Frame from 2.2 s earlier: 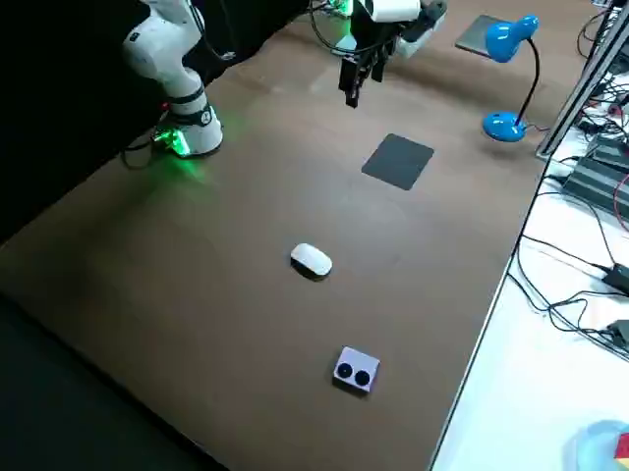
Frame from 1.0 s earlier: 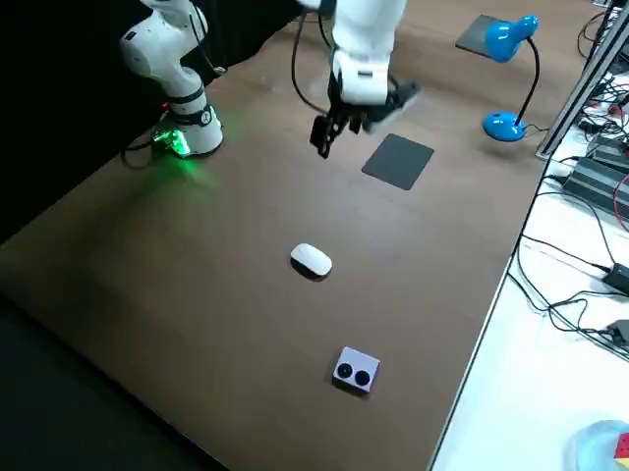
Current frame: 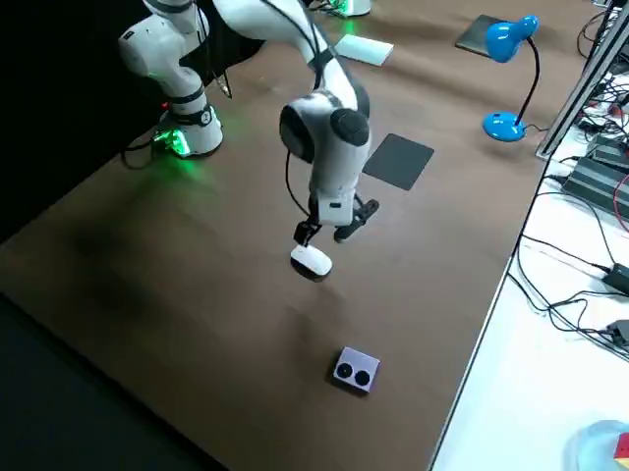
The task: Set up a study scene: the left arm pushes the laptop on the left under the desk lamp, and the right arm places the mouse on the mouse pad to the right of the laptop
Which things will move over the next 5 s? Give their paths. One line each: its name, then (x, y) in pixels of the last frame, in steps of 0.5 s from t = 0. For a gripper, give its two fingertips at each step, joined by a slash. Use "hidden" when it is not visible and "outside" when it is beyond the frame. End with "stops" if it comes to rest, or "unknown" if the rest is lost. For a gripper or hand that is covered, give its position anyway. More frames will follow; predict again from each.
white computer mouse: (312, 260) (312, 260) (312, 260) (312, 260) (312, 260) (312, 260) (313, 260) (343, 240) (372, 212) (385, 190) (398, 168)
silver laptop: (492, 38) (492, 38) (492, 38) (492, 38) (492, 38) (486, 48) (479, 57) (473, 67) (465, 76) (455, 84) (445, 93)
left gripper: (301, 244)/(327, 223) (295, 256)/(322, 235) (293, 264)/(319, 243) (296, 266)/(321, 246) (299, 269)/(322, 248) (302, 269)/(322, 250) (304, 270)/(321, 252) (333, 249)/(349, 232) (362, 220)/(377, 205) (375, 198)/(390, 183) (389, 175)/(403, 161)
right gripper: outside outside (499, 17)/(524, 22) (495, 18)/(518, 23) (491, 19)/(513, 24) (487, 27)/(509, 32) (483, 35)/(505, 41) (477, 43)/(499, 49) (467, 51)/(490, 57) (457, 58)/(479, 65) (446, 66)/(469, 72)

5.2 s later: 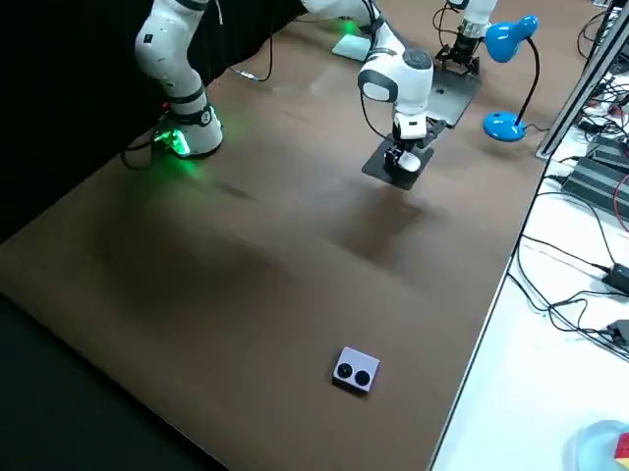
silver laptop: (441, 96) (435, 100) (430, 104) stops
left gripper: (394, 166)/(408, 152) (393, 167)/(409, 151) (393, 167)/(409, 150) (395, 167)/(412, 148) (402, 162)/(418, 141) (392, 148)/(412, 124) (382, 134)/(406, 109) (375, 122)/(398, 96) (368, 113)/(390, 86) (362, 108)/(383, 81) (358, 107)/(381, 80)
right gripper: (442, 69)/(465, 76) (439, 72)/(461, 79) (435, 76)/(457, 83) (437, 75)/(460, 82) (453, 62)/(478, 69) (476, 32)/(499, 39) (493, 10)/(515, 18) outside outside outside outside

